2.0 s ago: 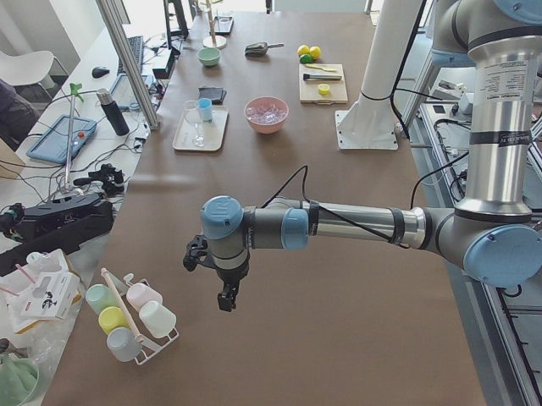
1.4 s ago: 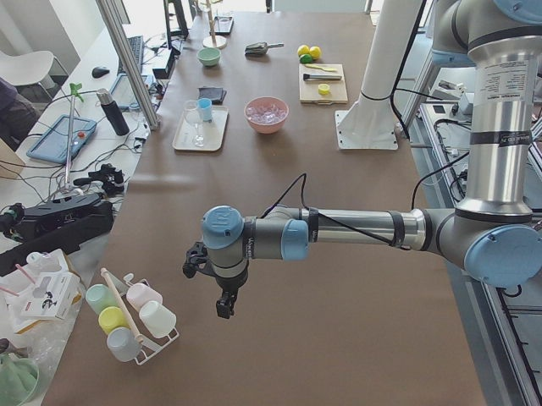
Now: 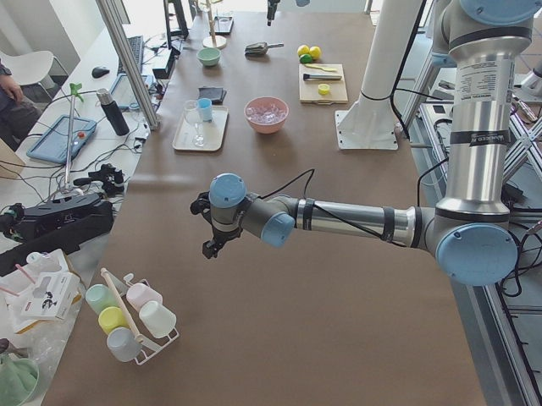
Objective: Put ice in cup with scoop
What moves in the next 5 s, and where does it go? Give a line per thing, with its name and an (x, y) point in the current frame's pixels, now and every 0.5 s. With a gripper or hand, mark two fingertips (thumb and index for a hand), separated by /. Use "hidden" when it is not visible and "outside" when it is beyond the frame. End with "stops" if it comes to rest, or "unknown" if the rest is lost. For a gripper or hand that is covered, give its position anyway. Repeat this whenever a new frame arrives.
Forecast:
metal scoop: (261, 49) (261, 49) (261, 49) (261, 49) (261, 49) (261, 45) (261, 39) (250, 33) (241, 29) (246, 30) (252, 44)
person's hand: (19, 90)/(20, 101) (26, 86)/(28, 96) (26, 86)/(30, 96) (26, 86)/(30, 96) (26, 86)/(30, 96) (19, 83)/(20, 92) (11, 80)/(9, 88) outside outside outside outside
robot's left gripper: (215, 255)/(236, 237) (229, 216)/(252, 207) (241, 178)/(263, 176) (257, 160)/(277, 162) (257, 154)/(277, 155) (257, 152)/(277, 154) (258, 145)/(277, 147) (256, 142)/(275, 142) (256, 140)/(275, 140) stops
robot's right gripper: (270, 29)/(273, 24) (273, 42)/(277, 36) (274, 48)/(276, 42) (276, 51)/(278, 45) (278, 53)/(280, 48) (281, 52)/(281, 50) (283, 45)/(283, 43) (274, 31)/(273, 29) (264, 25)/(262, 23) (266, 21)/(263, 19) (270, 25)/(266, 23)

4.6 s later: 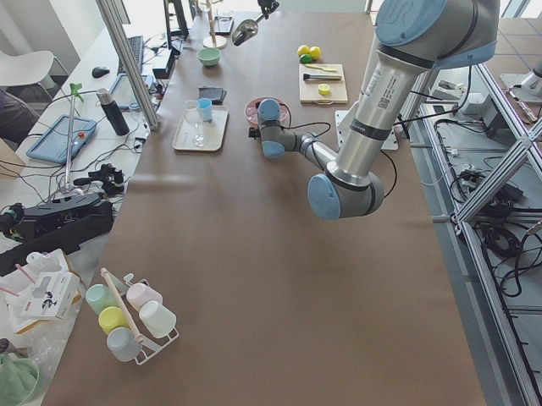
metal scoop: (246, 30) (253, 47) (259, 63) (262, 74) (265, 83) (266, 90) (267, 93) (266, 94) (266, 94) stops
robot's right gripper: (267, 22)/(264, 20) (270, 26)/(266, 25) (268, 40)/(264, 38) (265, 50)/(261, 49) (269, 60)/(264, 60) (273, 67)/(269, 67) (272, 69)/(268, 69) (270, 73)/(265, 73) stops

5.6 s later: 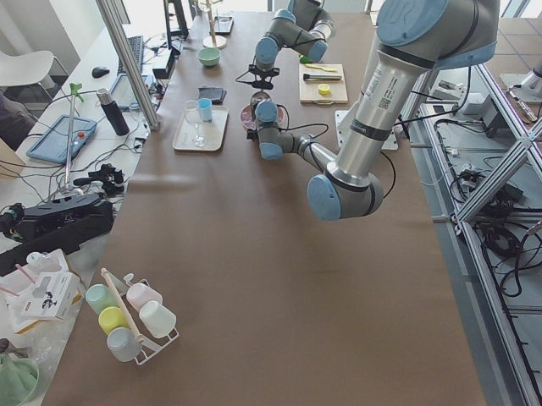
metal scoop: (261, 101) (260, 101) (260, 100) (258, 102) (259, 103) (261, 104) (262, 104) (261, 100) (259, 96) (246, 86) (231, 75)
robot's right gripper: (267, 78)/(262, 78) (267, 80)/(263, 79) (267, 82)/(263, 81) (266, 85)/(262, 84) (265, 89)/(261, 87) (269, 91)/(265, 90) (272, 96)/(268, 95) (274, 97)/(270, 96) (271, 91)/(267, 90) (265, 76)/(262, 74) (258, 71)/(256, 68)

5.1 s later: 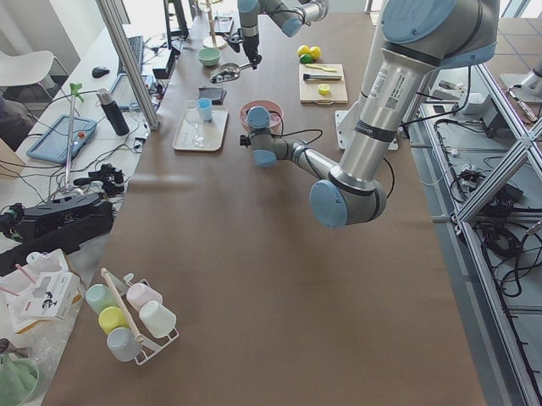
metal scoop: (228, 73) (214, 79) (212, 81) (214, 82) (214, 81) (213, 79) (224, 63) (235, 46) (243, 45) (251, 46) (258, 47)
robot's left gripper: (247, 146)/(266, 146) (239, 153)/(259, 150) (236, 157)/(257, 151) (232, 178)/(251, 167) (218, 227)/(235, 210) (203, 276)/(219, 252) (192, 281)/(210, 256) (201, 283)/(218, 256) (205, 293)/(221, 265) (206, 295)/(222, 267) (210, 298)/(225, 270)
robot's right gripper: (256, 72)/(253, 69) (242, 76)/(240, 73) (238, 75)/(236, 73) (241, 69)/(238, 67) (239, 65)/(237, 63) (239, 63)/(237, 61) (245, 58)/(243, 55) (265, 45)/(263, 42) (275, 44)/(275, 42) (279, 51)/(279, 49) (281, 55)/(281, 53)

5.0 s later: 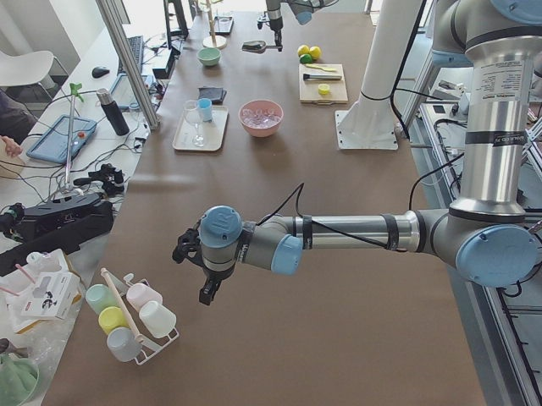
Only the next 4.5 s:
robot's right gripper: (281, 55)/(281, 53) (282, 55)/(283, 53) (283, 56)/(283, 55) (283, 56)/(284, 51) (278, 39)/(280, 33) (276, 17)/(275, 11) (278, 6)/(276, 0) (282, 5)/outside stops

